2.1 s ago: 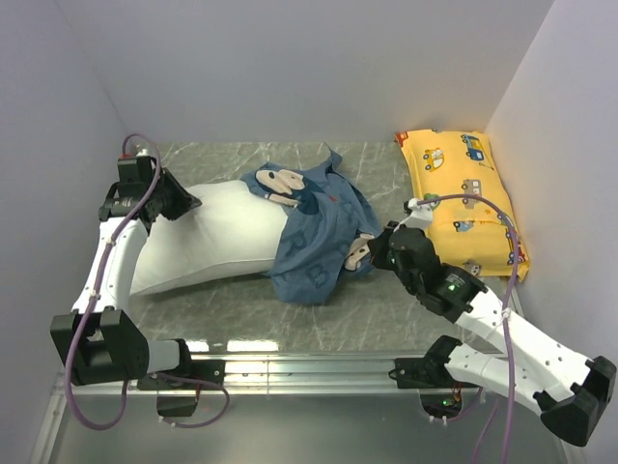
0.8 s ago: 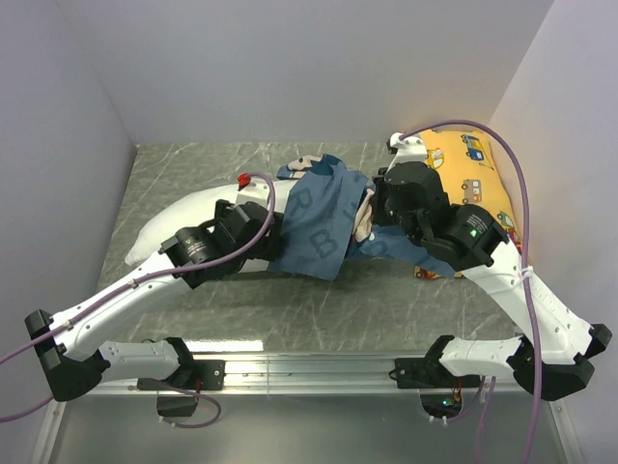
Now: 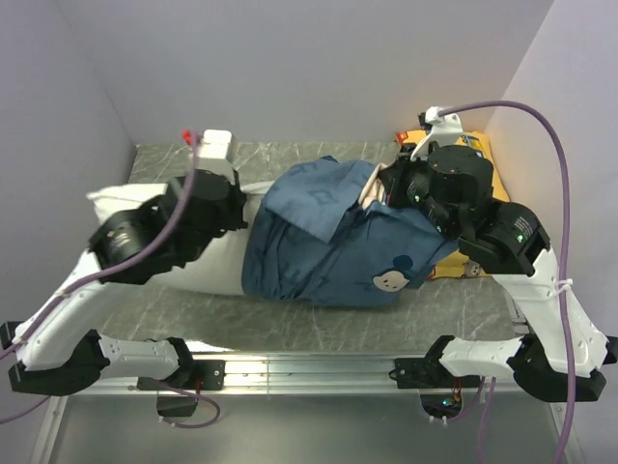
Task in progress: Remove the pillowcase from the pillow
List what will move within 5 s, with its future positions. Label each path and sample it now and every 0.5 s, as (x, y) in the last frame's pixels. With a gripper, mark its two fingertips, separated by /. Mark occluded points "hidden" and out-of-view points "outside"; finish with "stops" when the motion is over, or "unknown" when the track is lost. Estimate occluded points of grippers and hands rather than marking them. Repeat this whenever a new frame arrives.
white pillow: (214, 238) (202, 242) (201, 246) (201, 250) (213, 256) (228, 261) (234, 263) (234, 264) (232, 265) (224, 258) (222, 246)
blue printed pillowcase: (337, 237) (316, 250) (296, 260) (280, 268) (280, 256) (306, 250) (315, 248) (315, 248) (313, 247) (328, 229) (327, 234)
robot's left gripper: (246, 195)/(246, 195) (233, 209)/(233, 209) (229, 209)/(229, 209) (231, 207)/(231, 207) (222, 213)/(222, 213) (229, 217)/(229, 217) (206, 204)/(231, 190) (207, 250)/(233, 237) (227, 240)/(227, 240) (204, 227)/(204, 227) (191, 217)/(191, 217)
robot's right gripper: (380, 172)/(380, 172) (313, 218)/(324, 216) (304, 188)/(334, 185) (233, 272)/(261, 259) (310, 249)/(310, 249) (370, 239)/(370, 239) (368, 247)/(371, 247) (343, 220)/(373, 218) (265, 241)/(291, 229) (339, 207)/(339, 207) (353, 216)/(353, 216)

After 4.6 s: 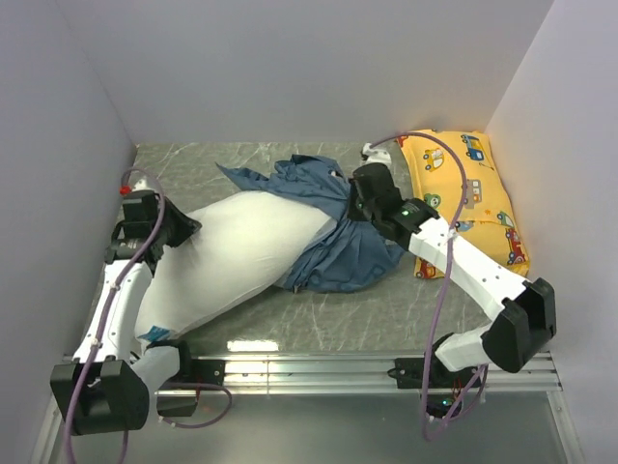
white pillow: (222, 256) (222, 244) (221, 235) (219, 233) (209, 222) (206, 218) (191, 215) (183, 214) stops
blue printed pillowcase: (331, 225) (326, 237) (324, 240) (324, 240) (311, 232) (310, 228) (280, 224) (265, 221) (279, 209) (294, 220) (285, 220)
robot's left gripper: (197, 224)/(197, 224) (192, 211)/(192, 211) (207, 192)/(239, 183) (262, 240)/(295, 243) (255, 214)/(255, 214) (238, 210)/(238, 210) (217, 209)/(217, 209) (219, 210)/(219, 210) (210, 201)/(210, 201) (207, 206)/(207, 206) (209, 207)/(209, 207)
robot's right gripper: (351, 204)/(351, 204) (350, 221)/(350, 221) (342, 233)/(342, 233) (342, 233)/(342, 233) (346, 216)/(346, 216) (360, 208)/(360, 208) (333, 230)/(357, 226) (289, 277)/(311, 264) (399, 210)/(399, 210) (346, 226)/(373, 222) (293, 258)/(308, 248)

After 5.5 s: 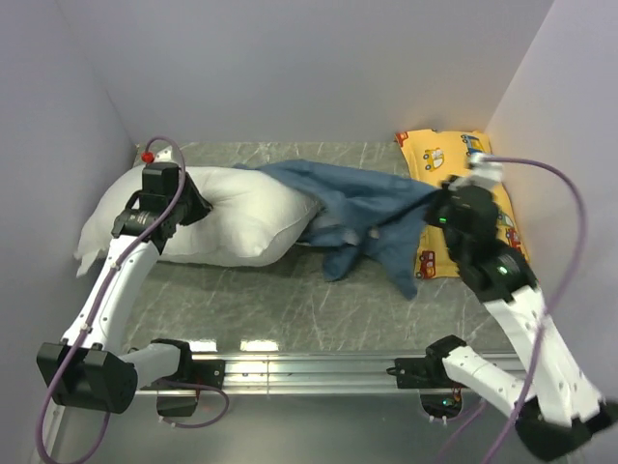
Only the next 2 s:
white pillow: (197, 216) (207, 214) (208, 218) (209, 221) (209, 223)
blue printed pillowcase: (364, 212) (401, 243) (386, 248) (378, 251) (378, 252)
robot's left gripper: (209, 206)/(209, 206) (206, 208)/(206, 208) (214, 219)/(214, 219) (231, 229)/(245, 225) (227, 242)/(247, 239)
robot's right gripper: (429, 194)/(429, 194) (410, 191)/(410, 191) (367, 182)/(367, 182) (367, 227)/(395, 234) (386, 227)/(416, 231)

